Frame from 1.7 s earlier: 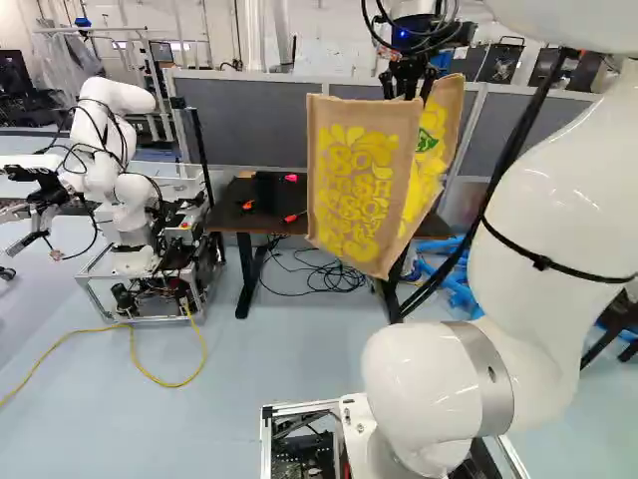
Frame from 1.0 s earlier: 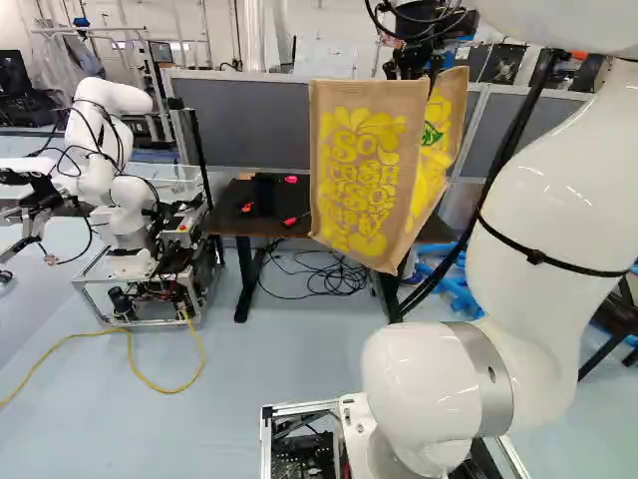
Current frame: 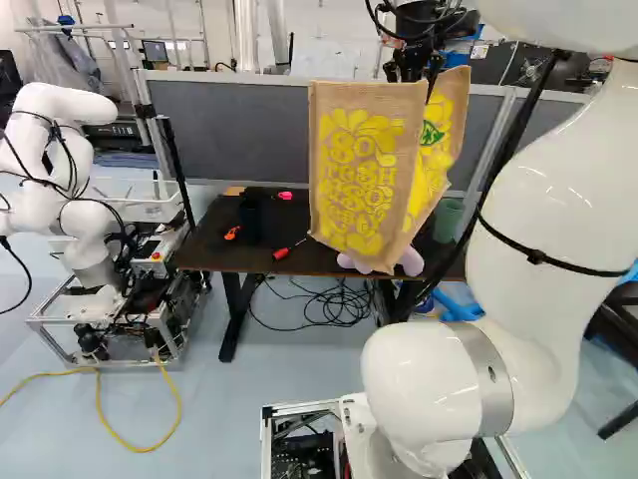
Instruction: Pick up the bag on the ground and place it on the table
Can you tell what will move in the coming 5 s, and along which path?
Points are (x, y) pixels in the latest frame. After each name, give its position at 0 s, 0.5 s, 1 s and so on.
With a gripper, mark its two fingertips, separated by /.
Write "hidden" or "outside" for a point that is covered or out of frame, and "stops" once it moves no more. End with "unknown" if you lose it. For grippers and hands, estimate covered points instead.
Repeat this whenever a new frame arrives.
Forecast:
yellow printed burlap tote bag: (385, 168) (384, 166) (382, 164) (375, 160) (366, 152) (362, 150) (363, 157) (357, 161) (352, 165) (346, 169) (351, 170)
right gripper: (414, 113)/(420, 115) (413, 113)/(419, 115) (410, 113)/(416, 115) (401, 115)/(407, 117) (389, 119)/(394, 121) (381, 125)/(386, 127) (377, 135)/(382, 137) (371, 140)/(376, 142) (366, 145)/(371, 147) (361, 150)/(365, 152) (363, 152)/(367, 155)

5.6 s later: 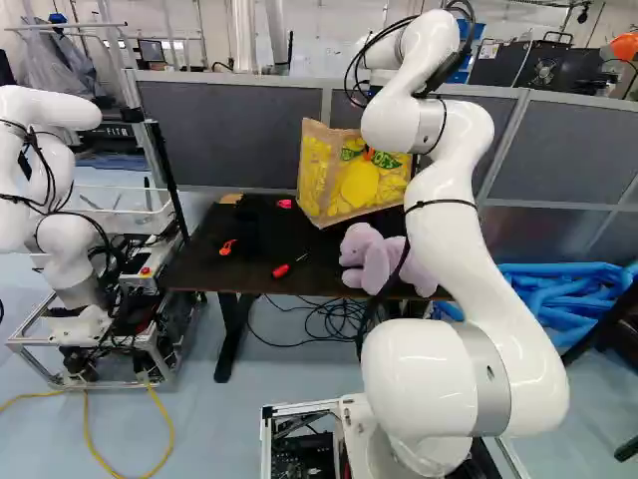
yellow printed burlap tote bag: (357, 173) (361, 171) (365, 172) (365, 177) (364, 184) (363, 190) stops
right gripper: (366, 156)/(369, 159) (369, 156)/(371, 159) (371, 157)/(372, 161) (371, 161)/(372, 165) (368, 169)/(369, 173) (366, 177)/(367, 181) (365, 177)/(368, 184) (364, 170)/(372, 183) (364, 161)/(373, 178) (365, 153)/(376, 169) (367, 144)/(378, 160)

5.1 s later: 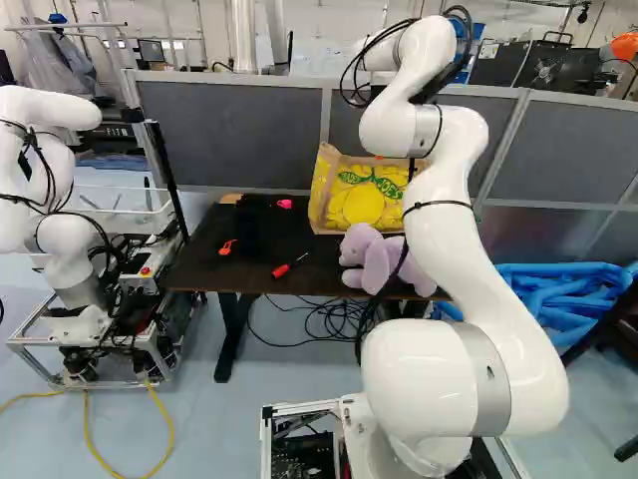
yellow printed burlap tote bag: (365, 193) (365, 193) (364, 191) (362, 184) (358, 176) (357, 170) (355, 165) stops
left gripper: outside outside outside outside outside outside (0, 213)/(2, 247) (0, 209)/(12, 240) stops

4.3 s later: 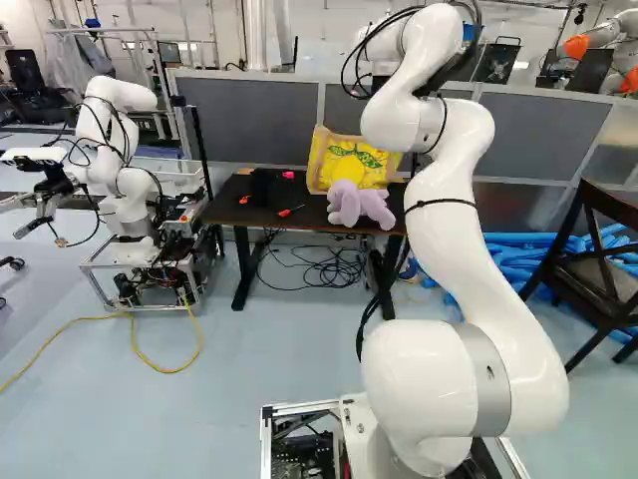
right gripper: (370, 135)/(381, 150) (367, 138)/(380, 153) (363, 141)/(378, 156) (357, 143)/(378, 160) (350, 145)/(377, 164) (342, 151)/(373, 172) (335, 162)/(369, 183) (330, 176)/(366, 197) (328, 191)/(364, 215) (330, 207)/(367, 233) (335, 222)/(373, 248)

